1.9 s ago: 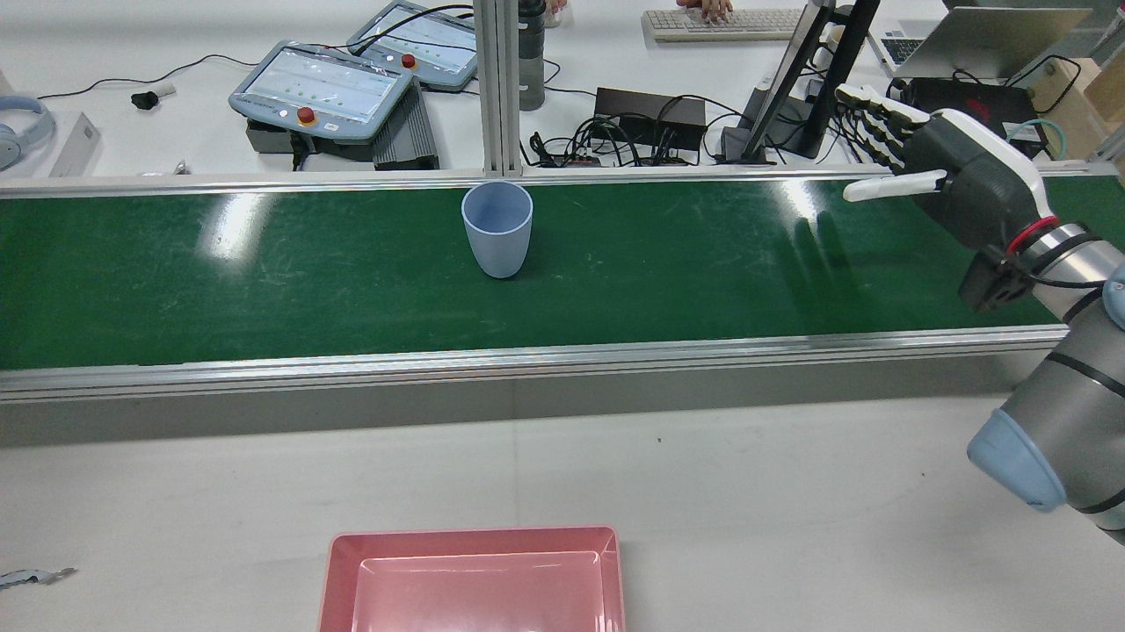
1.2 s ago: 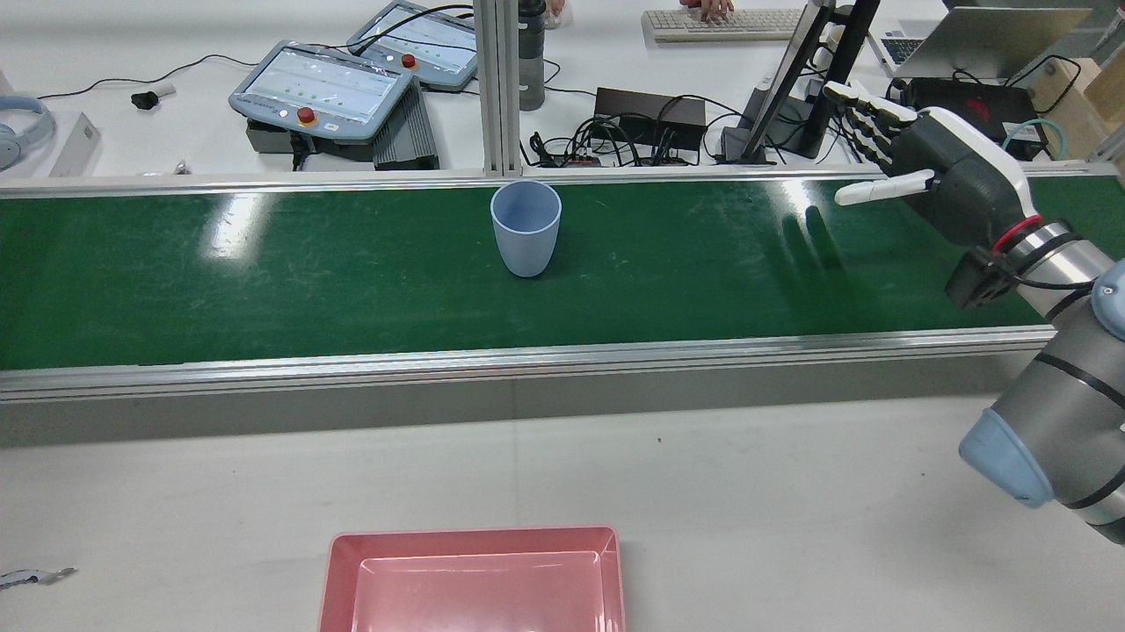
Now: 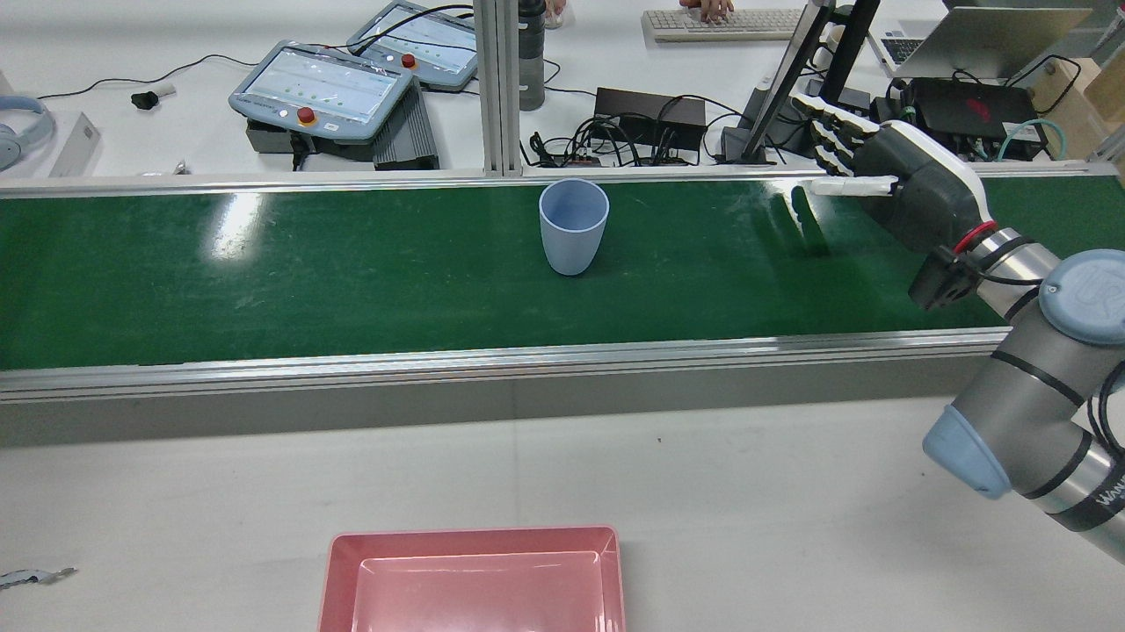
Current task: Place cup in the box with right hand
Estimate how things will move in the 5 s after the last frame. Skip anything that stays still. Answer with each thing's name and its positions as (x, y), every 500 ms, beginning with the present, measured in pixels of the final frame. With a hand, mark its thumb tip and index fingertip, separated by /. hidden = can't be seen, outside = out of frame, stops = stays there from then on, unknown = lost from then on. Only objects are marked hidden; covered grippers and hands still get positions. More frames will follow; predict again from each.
light blue plastic cup: (573, 225) (594, 225) (612, 224) (631, 223) (649, 223) (668, 223) (687, 222) (705, 221) (721, 220) (729, 217) (739, 206)
right robot hand: (810, 188)/(795, 95) (794, 190)/(778, 92) (777, 197)/(761, 104) (761, 205)/(744, 116) (745, 215)/(727, 127) (730, 233)/(709, 140) (720, 247)/(696, 150) (718, 252)/(693, 155) (713, 250)/(692, 160) (711, 244)/(691, 166) (713, 235)/(692, 168)

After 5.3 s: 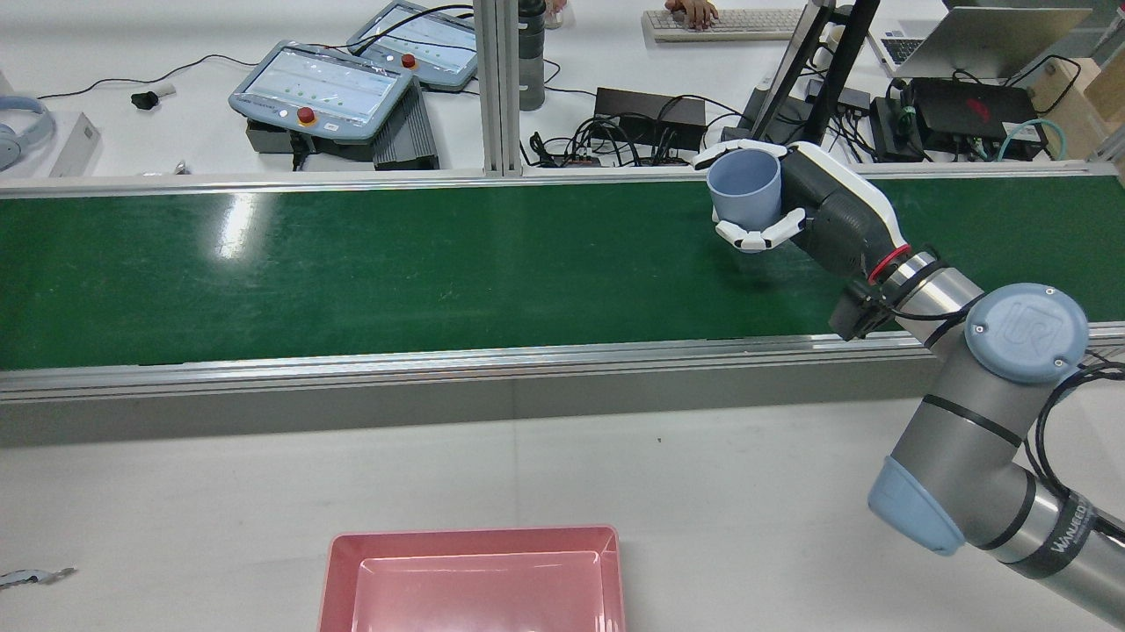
light blue plastic cup: (745, 193) (696, 231) (647, 269) (607, 361) (567, 460) (540, 541) (495, 589) (420, 628) stops
right robot hand: (717, 226)/(694, 163) (670, 274)/(635, 210) (623, 321)/(575, 256) (586, 415)/(526, 335) (551, 515)/(480, 419) (529, 600)/(447, 479) (530, 630)/(446, 482) (546, 548)/(473, 428) (642, 336)/(575, 271) (833, 151)/(789, 80) (991, 82)/(995, 3)

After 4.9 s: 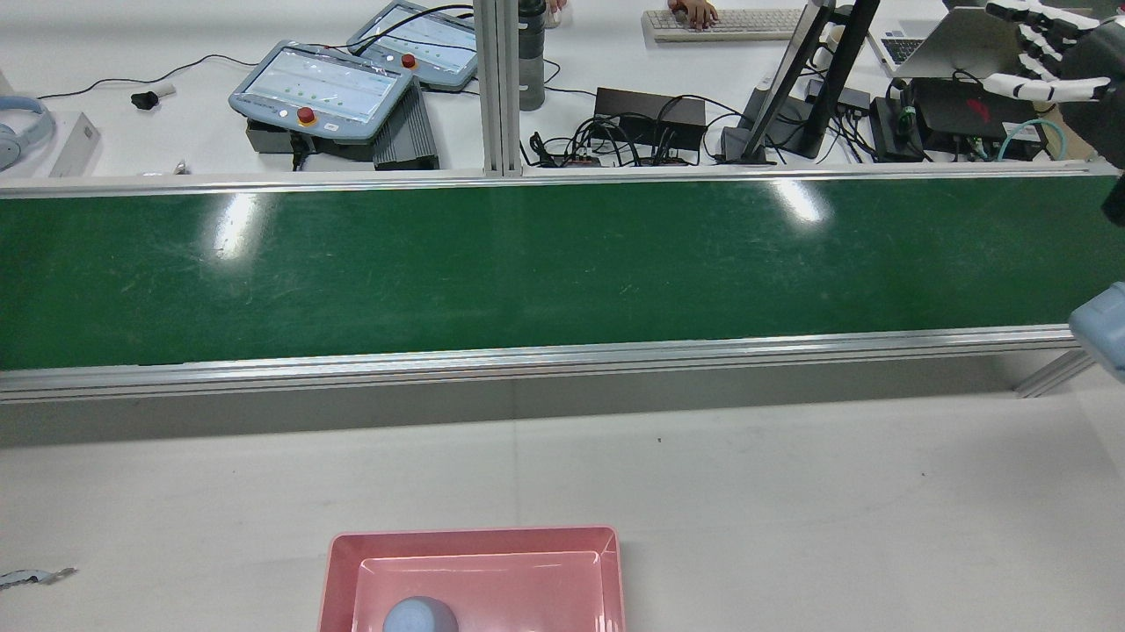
long metal reacher tool: (28, 578) (28, 578) (28, 578) (28, 578) (28, 578) (28, 578) (28, 578) (28, 578) (28, 578) (52, 589) (76, 600)
right robot hand: (986, 83)/(990, 4) (1028, 77)/(1034, 2) (1069, 71)/(1078, 1) (1110, 65)/(1122, 0) (1088, 66)/(1093, 0) (1075, 68)/(1074, 0) (1095, 72)/(1091, 0) (1100, 77)/(1097, 7) (1104, 88)/(1099, 18) stops
human hand on the left: (719, 14)/(712, 26) (687, 12)/(677, 19) (656, 11)/(642, 13) (624, 9)/(607, 6) outside outside outside outside outside outside outside

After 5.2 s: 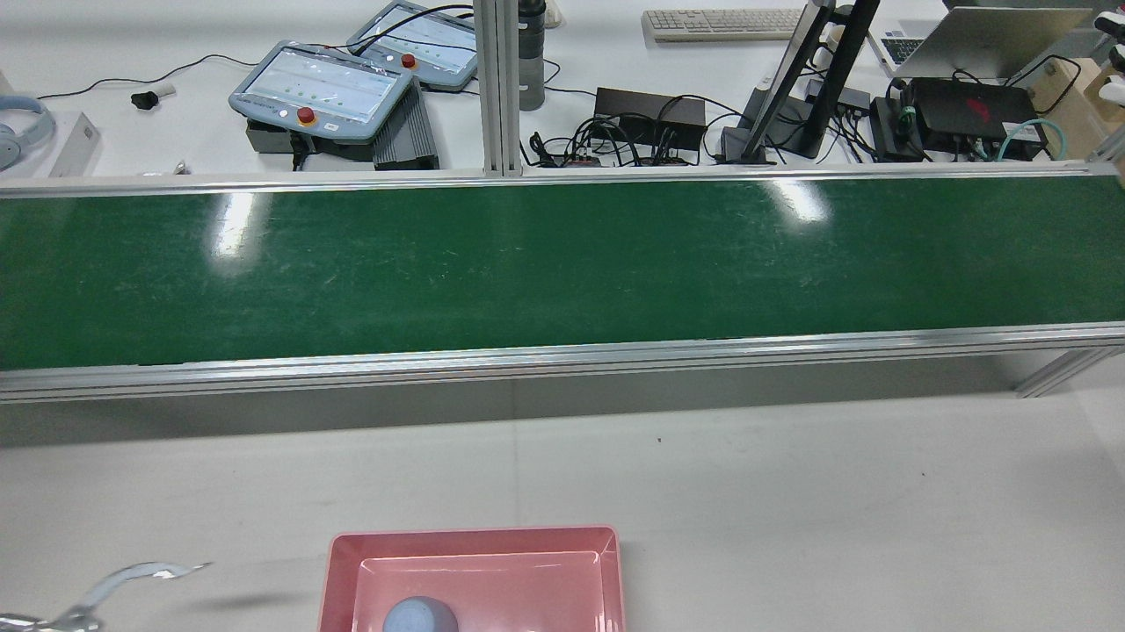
light blue plastic cup: (420, 628) (465, 627) (494, 627) hidden hidden hidden hidden hidden hidden hidden hidden
long metal reacher tool: (84, 604) (193, 602) (264, 600) hidden hidden hidden hidden hidden hidden hidden hidden
right robot hand: (1100, 91)/(1097, 23) (1097, 93)/(1093, 23) (1091, 96)/(1086, 24) (1080, 100)/(1075, 29) (1078, 104)/(1073, 34) (1087, 108)/(1081, 38) (1102, 99)/(1097, 32) stops

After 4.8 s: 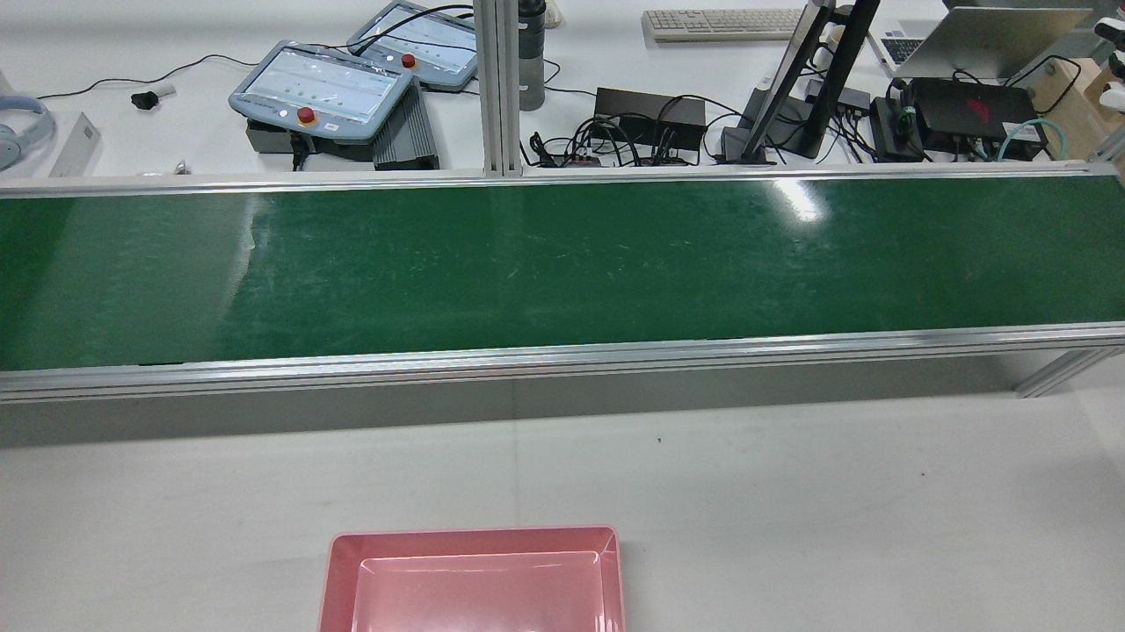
long metal reacher tool: hidden hidden hidden hidden hidden hidden (53, 9) (103, 19) (119, 23) stops
right robot hand: (1100, 98)/(1097, 28) outside outside (1079, 139)/(1104, 51) (1087, 123)/(1105, 43) (1098, 102)/(1106, 33) (1110, 80)/(1107, 22) (1071, 90)/(1094, 14) (1074, 99)/(1074, 30) (1070, 88)/(1044, 36) (1036, 75)/(1007, 28)

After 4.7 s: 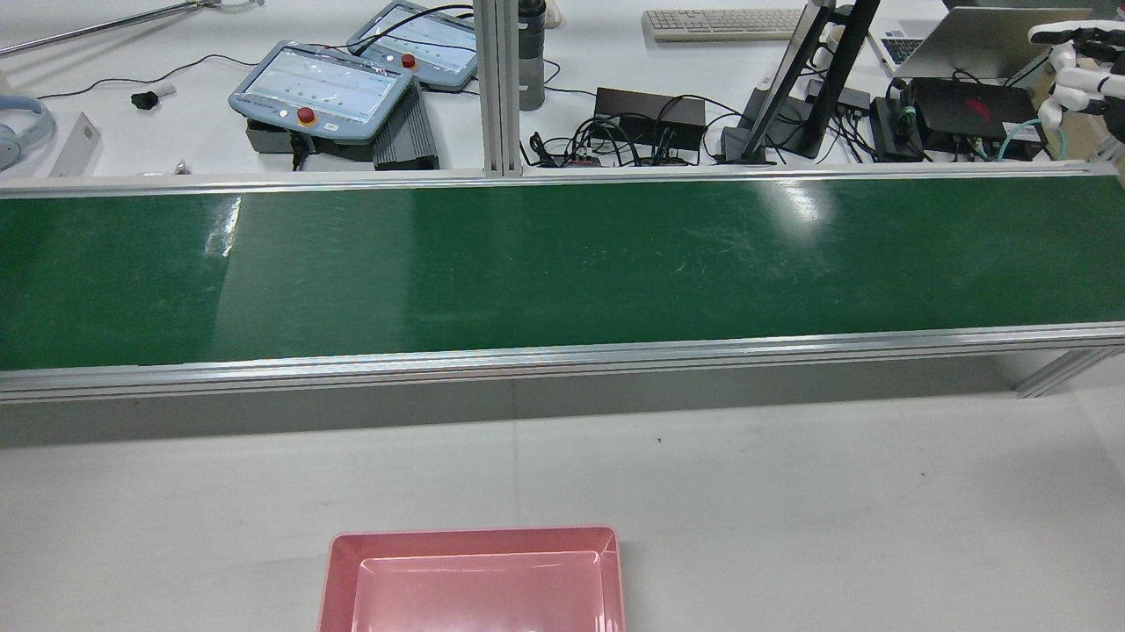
light blue plastic cup: hidden hidden hidden hidden (0, 233) (1, 232) (19, 232) (38, 231) (58, 230) (78, 230) (99, 229)
right robot hand: (1058, 77)/(1028, 32) (1023, 73)/(995, 26) (1016, 62)/(989, 17) (1010, 51)/(984, 9) (1004, 40)/(979, 0) (1008, 39)/(984, 0) (1009, 39)/(986, 0) (1008, 41)/(986, 0) (1006, 44)/(985, 0) stops

